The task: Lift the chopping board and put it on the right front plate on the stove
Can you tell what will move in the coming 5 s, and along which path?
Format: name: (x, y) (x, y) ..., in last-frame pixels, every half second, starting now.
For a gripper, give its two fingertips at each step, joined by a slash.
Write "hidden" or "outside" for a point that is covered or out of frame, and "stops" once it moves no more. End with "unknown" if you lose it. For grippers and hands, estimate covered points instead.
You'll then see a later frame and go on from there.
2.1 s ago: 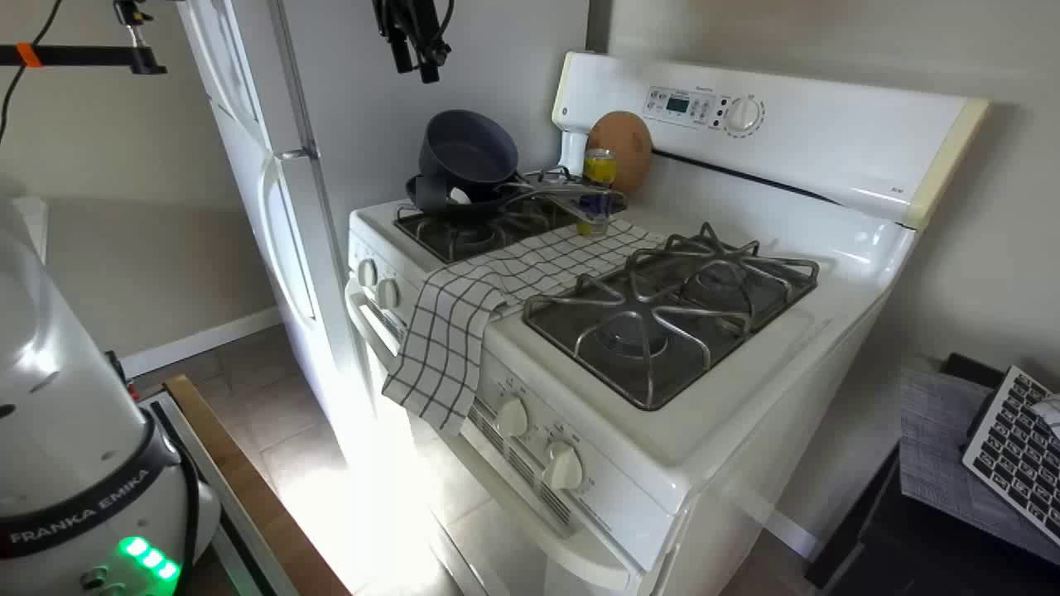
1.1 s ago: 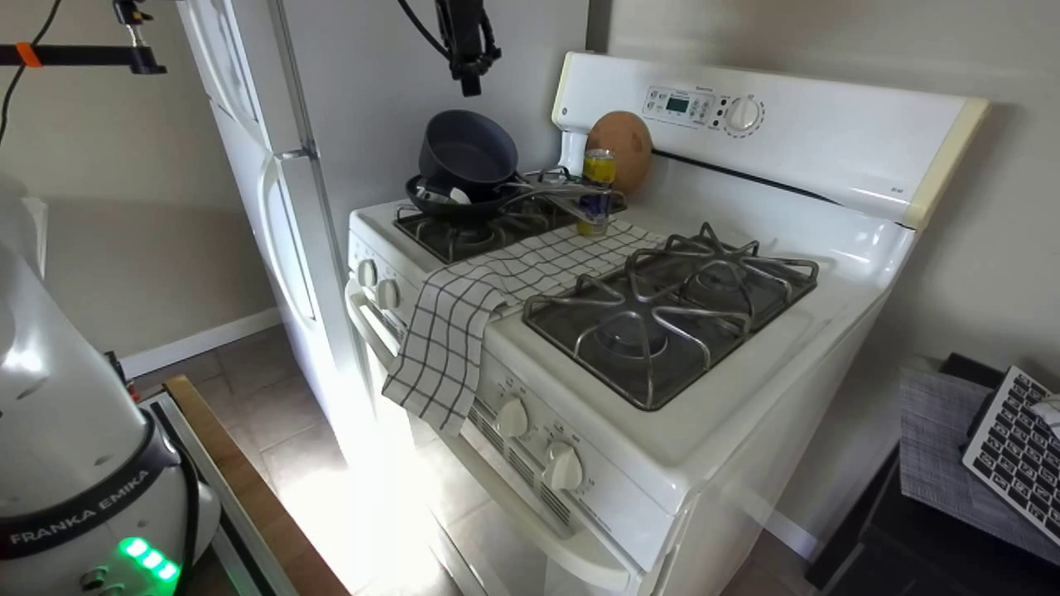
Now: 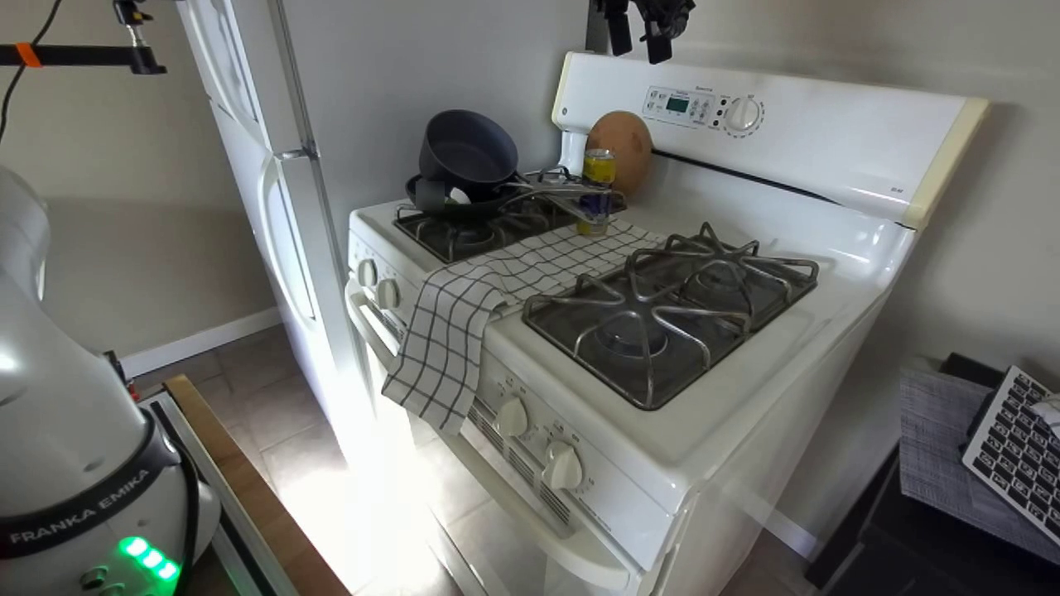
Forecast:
gripper: (664, 60)/(626, 54) (669, 50)/(630, 42) (677, 33)/(645, 28) (633, 34)/(617, 33) (630, 40)/(616, 36) (611, 85)/(615, 72) (617, 102)/(626, 82) (613, 109)/(627, 87) (604, 126)/(624, 103) (612, 122)/(633, 96) (616, 129)/(636, 105)

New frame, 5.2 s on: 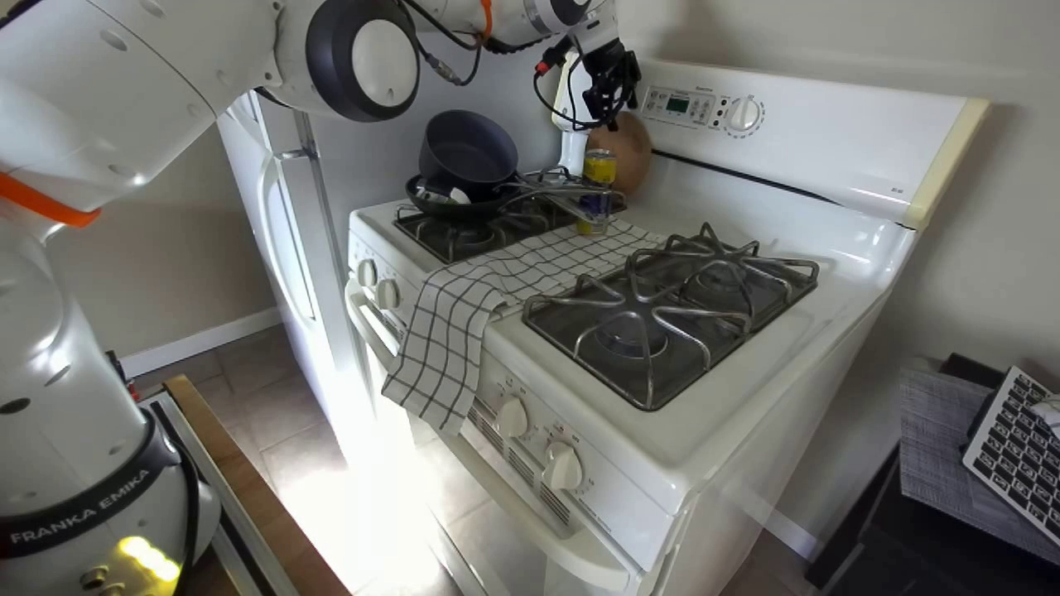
round cork chopping board: (618, 154) (613, 153) (610, 143) (595, 102) (587, 57) (589, 36) (614, 36) (663, 38) (638, 70) (674, 79) (709, 93)
gripper: (615, 130)/(633, 108) (611, 134)/(616, 128) (607, 122)/(610, 118) (590, 78)/(593, 75) (590, 7)/(594, 7) outside outside outside (647, 12)/(646, 17) (663, 12)/(659, 17) (717, 43)/(708, 48)

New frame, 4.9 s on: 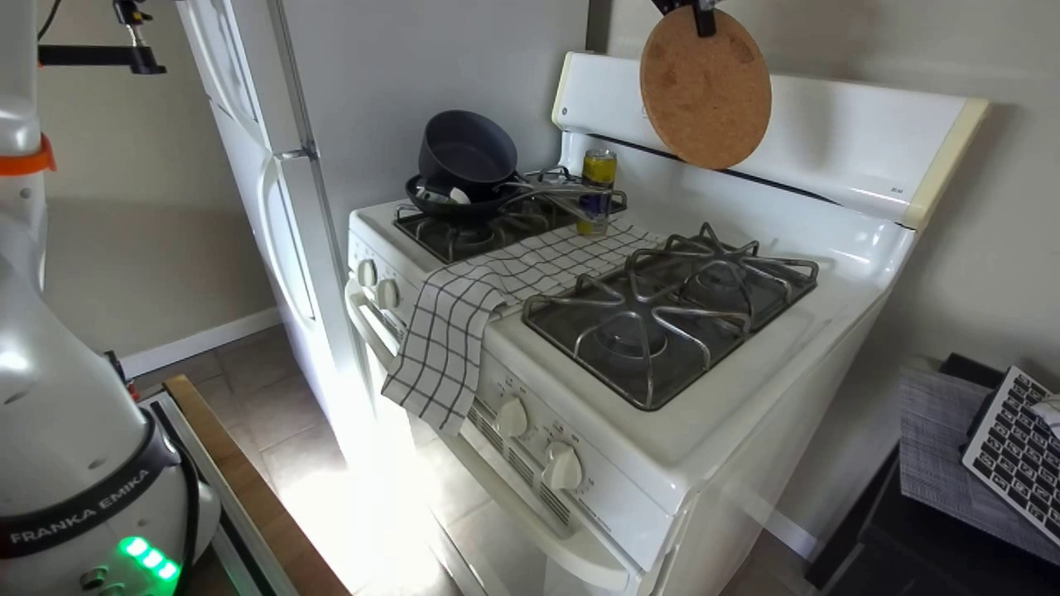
round cork chopping board: (706, 88) (735, 128) (751, 138) (748, 152) (737, 183) (730, 203) (733, 214) (735, 225) stops
gripper: (710, 33)/(702, 39) (737, 102)/(728, 108) (750, 80)/(741, 88) (738, 105)/(731, 111) (725, 146)/(718, 151) (722, 158)/(716, 163) (726, 182)/(720, 187) stops

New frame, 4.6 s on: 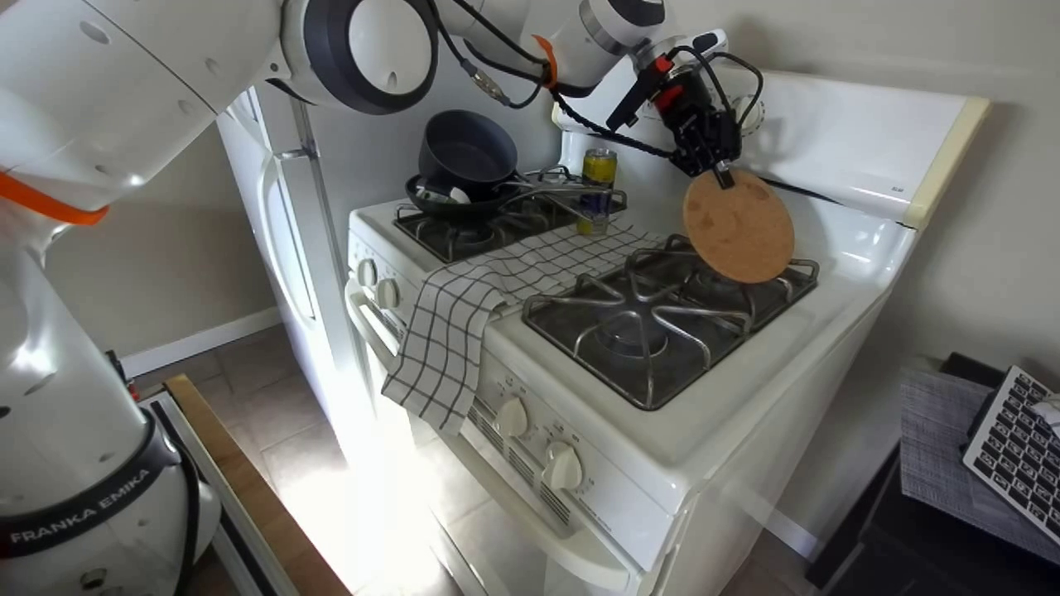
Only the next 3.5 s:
round cork chopping board: (739, 225) (737, 224) (734, 227) (729, 234) (734, 240) (735, 237) (732, 247) (734, 263)
gripper: (729, 186)/(723, 190) (726, 185)/(721, 189) (723, 188)/(717, 192) (716, 196)/(709, 201) (723, 202)/(716, 207) (723, 197)/(716, 202) (733, 177)/(703, 199) (750, 116)/(707, 147)

